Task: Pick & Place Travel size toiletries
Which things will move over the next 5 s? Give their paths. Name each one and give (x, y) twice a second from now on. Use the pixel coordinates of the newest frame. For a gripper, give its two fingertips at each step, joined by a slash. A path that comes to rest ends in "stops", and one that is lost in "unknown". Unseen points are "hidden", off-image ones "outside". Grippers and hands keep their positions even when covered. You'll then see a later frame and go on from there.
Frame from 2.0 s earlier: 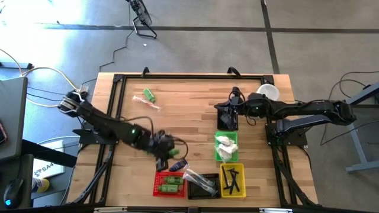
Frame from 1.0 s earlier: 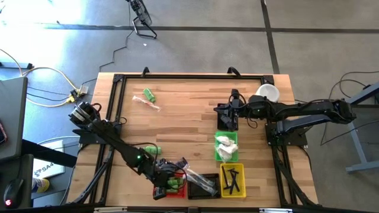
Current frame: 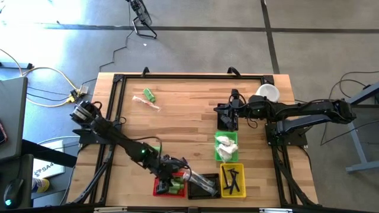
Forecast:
dark blue tube: (178, 166) (178, 166) (178, 166) (178, 166) (178, 166) (179, 166) (181, 165) (183, 164) (187, 160) (192, 156) (192, 156)
robot's left gripper: (173, 179)/(173, 186) (175, 174)/(174, 180) (176, 163)/(176, 163) (168, 161)/(168, 161) (168, 165)/(168, 165) (170, 170)/(170, 170) (179, 166)/(179, 166) (171, 168)/(171, 168) (178, 173)/(178, 173) (191, 157)/(191, 157) (189, 148)/(189, 148)

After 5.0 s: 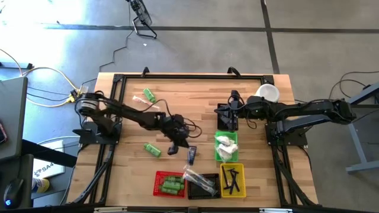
robot's left gripper: (189, 148)/(189, 148) (190, 142)/(190, 142) (196, 138)/(196, 138) (193, 141)/(193, 141) (194, 150)/(194, 150) (189, 150)/(190, 150) (186, 147)/(193, 153) (185, 149)/(194, 155) (188, 156)/(197, 161) (188, 154)/(196, 160) (189, 154)/(194, 159)

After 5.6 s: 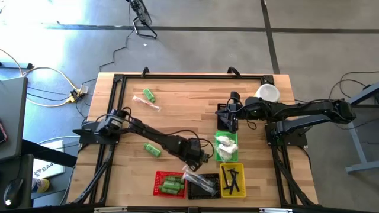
robot's left gripper: (188, 154)/(192, 158) (188, 153)/(192, 157) (190, 153)/(193, 158) (189, 153)/(193, 158) (188, 154)/(192, 162) (185, 147)/(187, 155) (190, 146)/(191, 153) (191, 135)/(190, 145) stops
robot's right gripper: (215, 112)/(215, 112) (215, 112)/(215, 112) (215, 112)/(215, 112) (215, 112)/(215, 112) (215, 113)/(215, 113) (216, 115)/(216, 115) (217, 116)/(217, 116) (217, 116)/(217, 116) (228, 120)/(228, 120) (236, 124)/(236, 124) (236, 124)/(236, 124)

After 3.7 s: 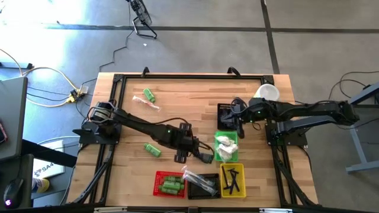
robot's left gripper: (191, 137)/(189, 147) (189, 136)/(188, 145) (189, 135)/(188, 145) (190, 136)/(190, 145) (193, 138)/(193, 148) (199, 146)/(198, 155) (197, 148)/(196, 157) stops
robot's right gripper: (220, 120)/(220, 120) (232, 122)/(232, 122) (236, 124)/(236, 124) stops

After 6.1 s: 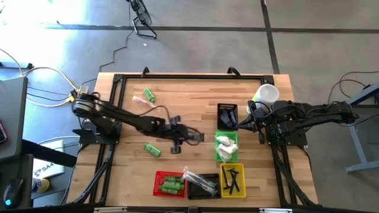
dark blue tube: (195, 137) (190, 113) (190, 106) (190, 105) (190, 106) (190, 106) (192, 107) (193, 108) (194, 109) (196, 108) (208, 106)
robot's left gripper: (187, 135)/(187, 140) (183, 112)/(184, 117) (182, 105)/(184, 111) (182, 105)/(184, 111) (181, 105)/(184, 111) (182, 107)/(185, 112) (187, 108)/(189, 114) (187, 109)/(189, 114) (186, 109)/(189, 115) (186, 106)/(190, 115) (181, 104)/(185, 114)
robot's right gripper: (236, 126)/(236, 126) (235, 124)/(235, 124) (224, 123)/(224, 123) (208, 109)/(208, 108) (202, 107)/(203, 102) (201, 106)/(201, 102) (200, 107)/(201, 103) (200, 106)/(201, 105) (200, 106)/(200, 106) (201, 105)/(201, 105) (211, 103)/(211, 103)

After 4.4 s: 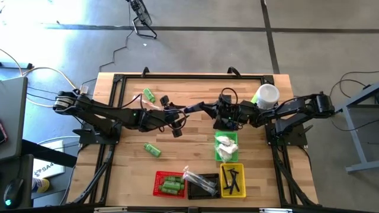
dark blue tube: (194, 108) (204, 105) (221, 112) (228, 117) stops
robot's left gripper: (186, 107)/(190, 115) (181, 104)/(185, 114) (180, 105)/(184, 114) (180, 105)/(184, 115) (179, 106)/(183, 115) (179, 106)/(183, 115) (179, 106)/(183, 115) (179, 106)/(183, 115) (179, 106)/(183, 115) (179, 106)/(182, 115) (182, 108)/(187, 117)
robot's right gripper: (200, 105)/(200, 105) (208, 102)/(208, 102) (225, 106)/(225, 106) (230, 116)/(230, 116) (228, 116)/(229, 116) (225, 110)/(229, 107) (224, 116)/(225, 116) (226, 129)/(226, 129) (225, 126)/(225, 126) (221, 113)/(221, 113) (219, 115)/(219, 115)

